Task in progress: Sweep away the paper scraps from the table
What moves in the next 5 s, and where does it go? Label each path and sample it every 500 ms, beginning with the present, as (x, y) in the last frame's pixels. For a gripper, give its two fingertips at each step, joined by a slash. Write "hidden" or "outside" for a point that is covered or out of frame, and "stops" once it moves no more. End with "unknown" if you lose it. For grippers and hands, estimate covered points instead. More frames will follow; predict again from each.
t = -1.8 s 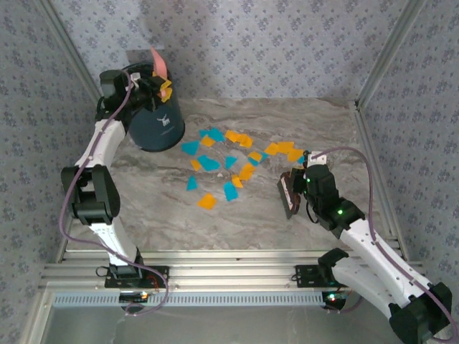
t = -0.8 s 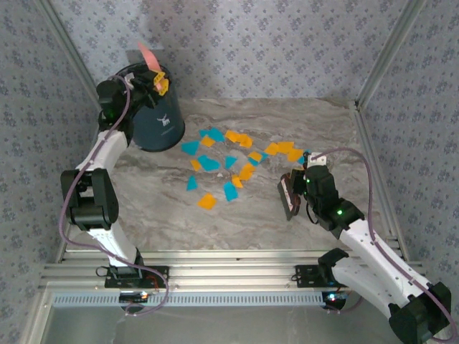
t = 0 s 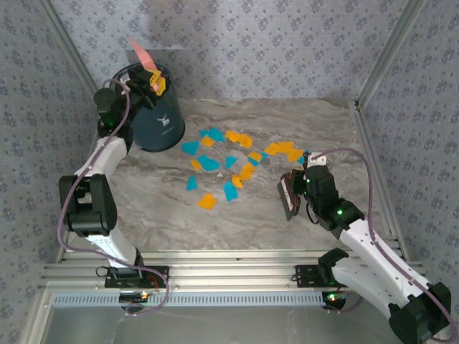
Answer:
pink dustpan: (146, 60) (152, 61) (169, 86) (179, 123) (180, 128) (181, 130) (181, 131) (182, 133) (183, 133) (184, 134) (187, 136)
brown hand brush: (290, 193) (283, 191) (264, 190) (238, 191) (214, 192) (222, 190) (245, 186) (269, 184) (261, 177) (254, 173) (265, 173)
orange paper scrap: (207, 202) (207, 202) (207, 202) (207, 202) (206, 202) (213, 199) (237, 192) (262, 191) (264, 192) stops
blue paper scrap: (230, 191) (230, 191) (230, 191) hidden (230, 191) hidden hidden (273, 188) stops
orange paper scrap: (237, 181) (237, 181) (237, 181) hidden (237, 181) (237, 181) hidden hidden (271, 180) (271, 180) hidden
orange paper scrap: (245, 174) (245, 174) (245, 174) (245, 174) hidden hidden hidden (257, 171) hidden hidden hidden
blue paper scrap: (257, 158) (257, 158) (257, 158) (257, 158) hidden hidden (257, 158) (257, 158) (259, 158) (259, 157) (269, 156)
robot's left gripper: (163, 78)/(159, 72) (166, 86)/(166, 80) (174, 116)/(178, 113) (176, 151)/(181, 150) (174, 155)/(179, 155) (173, 157)/(178, 157) (173, 158)/(179, 158) (174, 159)/(179, 159) (174, 159)/(179, 159) (175, 160)/(181, 161) (176, 162)/(182, 163)
robot's right gripper: (296, 170)/(302, 170) (291, 167)/(297, 168) (274, 165)/(279, 165) (249, 164)/(253, 164) (222, 163)/(226, 163) (227, 162)/(232, 162) (254, 160)/(260, 160) (275, 161)/(281, 161) (271, 154)/(276, 155) (269, 148)/(273, 150) (282, 149)/(286, 151)

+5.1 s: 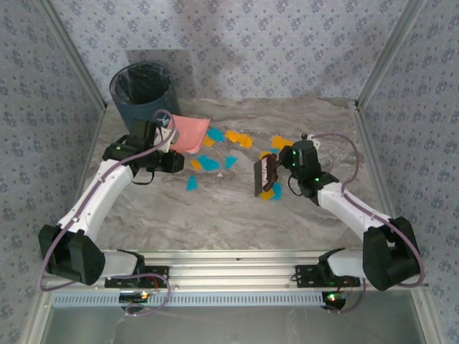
pink dustpan: (188, 136) (196, 145) (212, 169) (224, 191) (237, 205) (243, 209) (247, 208) stops
brown hand brush: (268, 173) (270, 176) (290, 178) (308, 183) (310, 188) (303, 188) (295, 187) (288, 186) (282, 186) (276, 189) (280, 187)
orange paper scrap: (265, 193) (270, 196) (269, 196) (269, 196) (269, 196) (269, 196) (269, 196) (266, 197) (259, 199) (250, 201) (249, 203)
blue paper scrap: (275, 191) (279, 193) (279, 193) (279, 193) (279, 193) (279, 193) (279, 194) (276, 196) (270, 198) (264, 198) (263, 201)
orange paper scrap: hidden hidden (273, 182) (273, 182) (273, 182) (273, 182) (273, 182) (270, 185) (264, 186) (253, 187) (253, 189)
orange paper scrap: hidden hidden (269, 175) (269, 175) (269, 175) (269, 175) (269, 175) (266, 175) (262, 176) stops
robot's left gripper: (177, 163)/(183, 163) (182, 170)/(188, 171) (192, 189)/(198, 191) (200, 203)/(204, 207) (213, 213)/(216, 218) (217, 215)/(221, 220) (221, 214)/(224, 219) (222, 214)/(226, 218) (223, 211)/(226, 215) (223, 210)/(227, 214) (221, 214)/(224, 218)
robot's right gripper: (285, 150)/(290, 153) (286, 152)/(291, 154) (299, 153)/(305, 154) (311, 157)/(317, 158) (303, 159)/(310, 159) (293, 160)/(299, 159) (286, 163)/(292, 162) (281, 165)/(287, 163) (276, 167)/(282, 166) (270, 169)/(276, 168) (278, 166)/(284, 165)

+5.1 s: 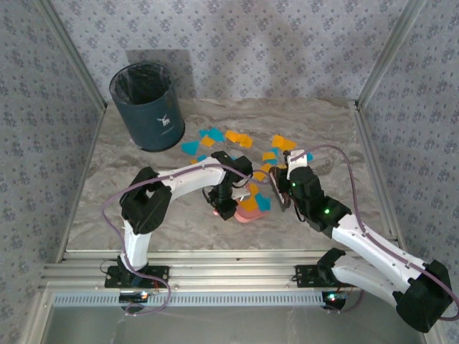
pink dustpan: (247, 206) (243, 209) (243, 209) (242, 208) (241, 206) (238, 202) (237, 201) stops
brown hand brush: (281, 186) (278, 190) (272, 191) (265, 193) (265, 191) (268, 182) (260, 171) (275, 160) (269, 164) (265, 168) (265, 172)
orange paper scrap: (249, 204) (247, 206) (244, 207) (241, 208) (239, 206) (237, 201) (236, 199) stops
blue paper scrap: (263, 202) (262, 204) (257, 204) (251, 205) (247, 202) (246, 198) (245, 196) stops
orange paper scrap: (252, 189) (252, 191) (248, 193) (245, 195) (240, 194) (237, 190) stops
orange paper scrap: (259, 175) (259, 176) (257, 174) (255, 173) (254, 173) (255, 173) hidden (256, 167) (252, 169) (248, 175) (245, 182)
orange paper scrap: (266, 168) (265, 169) (264, 169) (263, 169) (263, 169) hidden hidden (267, 168) hidden hidden (258, 179)
orange paper scrap: (268, 156) (268, 156) (268, 156) (268, 156) (268, 156) (266, 155) (260, 152) hidden hidden hidden (262, 154)
robot's left gripper: (220, 214)/(224, 218) (217, 217)/(221, 221) (214, 219)/(218, 223) (215, 216)/(218, 220) (214, 212)/(218, 216) (212, 211)/(216, 215) (211, 210)/(216, 214) (212, 209)/(216, 213) stops
robot's right gripper: (281, 166)/(287, 165) (278, 168)/(284, 167) (267, 167)/(273, 166) (260, 170)/(265, 168) (265, 169)/(271, 168) (264, 158)/(269, 156) (256, 149)/(262, 147) (269, 138)/(275, 136) (261, 143)/(266, 141) (250, 156)/(255, 153) (256, 154)/(261, 151)

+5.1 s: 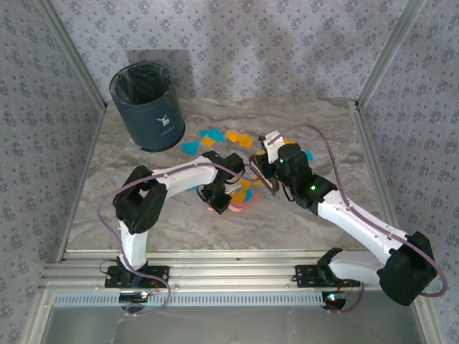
pink dustpan: (239, 197) (239, 197) (240, 198) (240, 198) (240, 197) (239, 192) (236, 177) (227, 150) (211, 127) (193, 106) (176, 85)
brown hand brush: (265, 173) (274, 174) (267, 177) (259, 181) (261, 182) (274, 179) (288, 181) (290, 185) (290, 186) stops
orange paper scrap: (237, 196) (238, 196) (238, 197) (237, 199) (237, 199) (237, 194) (232, 180) (223, 155) (207, 133) (190, 112) (172, 92)
blue paper scrap: (246, 193) (246, 194) (246, 196) (245, 198) (244, 200) (245, 195) (242, 180) (234, 155) (218, 131) (201, 109) (184, 86)
orange paper scrap: (237, 186) (238, 187) (238, 188) (237, 192) (237, 193) (237, 187) (232, 172) (222, 147) (205, 126) (187, 106) (169, 87)
orange paper scrap: (245, 183) (245, 184) (245, 186) (244, 189) (244, 191) (244, 184) (240, 168) (232, 142) (215, 121) (197, 101) (178, 81)
orange paper scrap: (258, 179) (259, 178) (258, 178) hidden (244, 185) (243, 178) (238, 163) (224, 138) (208, 118) (191, 101) (174, 83)
robot's left gripper: (214, 207)/(218, 211) (214, 208)/(219, 212) (215, 208)/(219, 212) (215, 208)/(219, 212) (215, 208)/(220, 212) (215, 203)/(220, 207) (212, 191)/(217, 195) (205, 172)/(211, 175) (196, 146)/(202, 148) (184, 124)/(190, 125) (175, 115)/(180, 113)
robot's right gripper: (259, 152)/(265, 150) (266, 154)/(272, 152) (258, 157)/(263, 155) (252, 161)/(257, 158) (256, 162)/(261, 160) (272, 156)/(277, 154) (292, 160)/(298, 160) (292, 164)/(298, 163) (291, 165)/(297, 164) stops

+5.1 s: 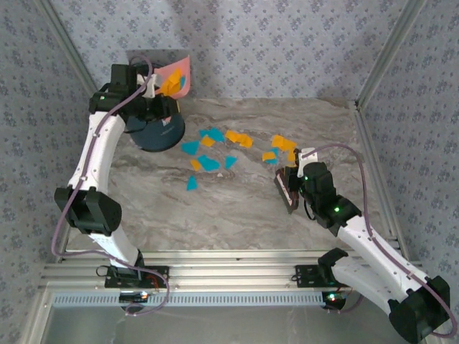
pink dustpan: (172, 81) (161, 74) (158, 70) (158, 69) (157, 68) (153, 66) (151, 64) (150, 63) (158, 71) (186, 100) (216, 131)
brown hand brush: (288, 188) (287, 189) (286, 190) (286, 190) (286, 191) (286, 191) (286, 191) (286, 191) (285, 191) (292, 188) (311, 183)
orange paper scrap: (169, 87) (153, 82) (149, 79) hidden hidden hidden hidden hidden hidden hidden hidden
blue paper scrap: (180, 82) (163, 73) (157, 69) (153, 72) (152, 73) hidden hidden hidden hidden hidden hidden
orange paper scrap: (166, 83) (152, 79) (148, 78) hidden hidden hidden hidden hidden hidden hidden hidden
orange paper scrap: (174, 77) (158, 76) (153, 75) (153, 76) hidden hidden hidden hidden hidden hidden hidden
orange paper scrap: (171, 80) (155, 77) (151, 76) hidden hidden hidden hidden hidden hidden hidden hidden
robot's left gripper: (173, 112)/(178, 110) (166, 101)/(170, 97) (166, 97)/(168, 92) (167, 94)/(168, 88) (168, 91)/(168, 85) (167, 85)/(165, 79) (164, 80)/(161, 75) (165, 84)/(163, 78) (166, 96)/(167, 91) (186, 130)/(190, 127) (204, 155)/(209, 156)
robot's right gripper: (289, 166)/(295, 165) (289, 166)/(295, 166) (288, 167)/(294, 166) (288, 167)/(294, 166) (288, 169)/(294, 168) (288, 169)/(294, 168) (288, 169)/(294, 168) (288, 169)/(294, 168) (287, 169)/(293, 168) (299, 167)/(305, 167) (321, 163)/(326, 165)

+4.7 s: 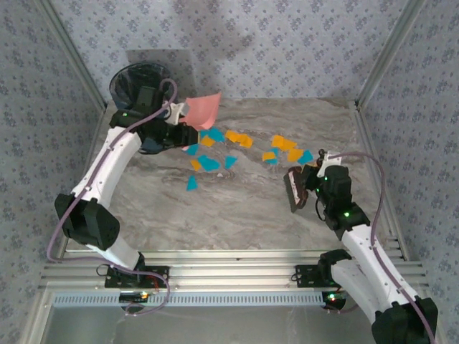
pink dustpan: (200, 115) (227, 141) (236, 163) (235, 174) (235, 177) (235, 181) (237, 183) (240, 190) stops
brown hand brush: (297, 187) (321, 181) (340, 166) (323, 152) (309, 156) (295, 160) (285, 170) (300, 173) (292, 171) (276, 173) (266, 175)
orange paper scrap: (268, 156) (268, 156) (268, 156) (268, 156) (266, 157) (264, 157) (255, 159) (254, 158) (254, 159) (250, 159) (247, 159)
blue paper scrap: (271, 156) (271, 156) (271, 156) (271, 156) (269, 158) (267, 160) (255, 163) (255, 163) (255, 163) (251, 160) (248, 159)
orange paper scrap: (278, 141) (278, 141) (278, 141) (278, 141) (275, 143) (273, 144) (273, 151) (274, 151) (273, 151) (264, 154) (258, 156)
orange paper scrap: (288, 145) (288, 145) (288, 145) (288, 145) (281, 148) (275, 151) (268, 157) (268, 158) (268, 158) (264, 157) hidden
orange paper scrap: (295, 155) (295, 155) (295, 155) (295, 155) (286, 159) (276, 164) (265, 169) (265, 169) (265, 169) (257, 173) (248, 177)
blue paper scrap: (305, 157) (305, 157) (305, 157) (305, 157) (295, 163) (285, 170) (268, 178) (268, 178) (268, 178) (261, 181) (253, 185)
robot's left gripper: (193, 142)/(198, 141) (209, 164)/(214, 165) (215, 179)/(220, 181) (212, 186)/(217, 189) (213, 190)/(218, 193) (213, 191)/(218, 194) (214, 193)/(219, 197) (215, 200)/(220, 204) stops
robot's right gripper: (307, 165)/(313, 166) (332, 161)/(337, 163) (344, 148)/(350, 150) (326, 130)/(332, 130) (299, 128)/(305, 127) (283, 139)/(288, 137) (277, 152)/(282, 149) (292, 150)/(298, 149) (283, 149)/(289, 147) (265, 155)/(270, 152) (257, 158)/(262, 156)

